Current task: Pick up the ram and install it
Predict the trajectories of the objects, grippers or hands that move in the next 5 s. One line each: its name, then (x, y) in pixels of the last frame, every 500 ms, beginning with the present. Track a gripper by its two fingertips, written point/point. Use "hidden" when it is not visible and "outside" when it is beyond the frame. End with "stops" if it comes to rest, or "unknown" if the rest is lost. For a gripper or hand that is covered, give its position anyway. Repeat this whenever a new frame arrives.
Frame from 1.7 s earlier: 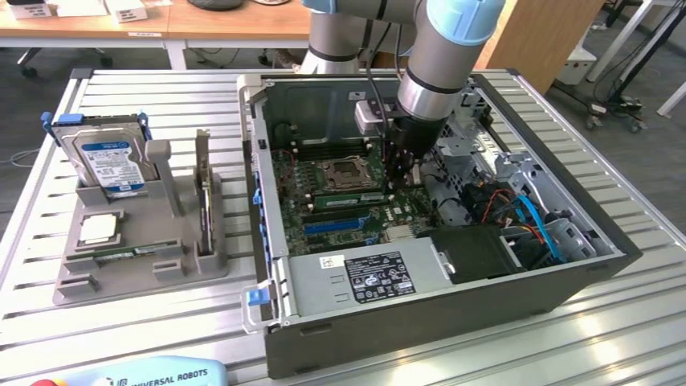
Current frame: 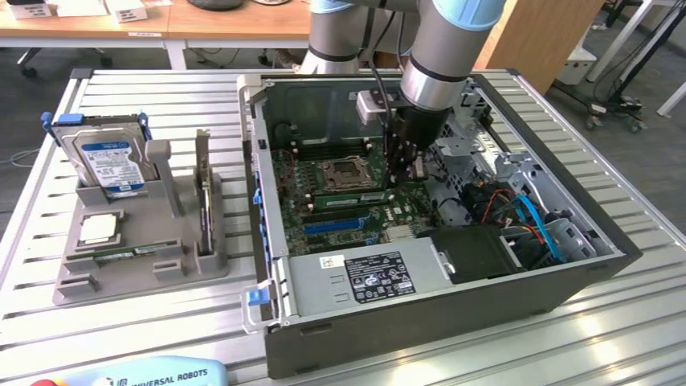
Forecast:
gripper: (390, 185)/(390, 185) (390, 185)/(390, 185) (385, 185)/(385, 186) (379, 186)/(379, 186) (373, 187)/(373, 187) (367, 187)/(367, 187) (361, 188)/(361, 188) (355, 188)/(355, 189) (350, 189)/(350, 189) (344, 190)/(344, 190) (339, 190)/(339, 190)

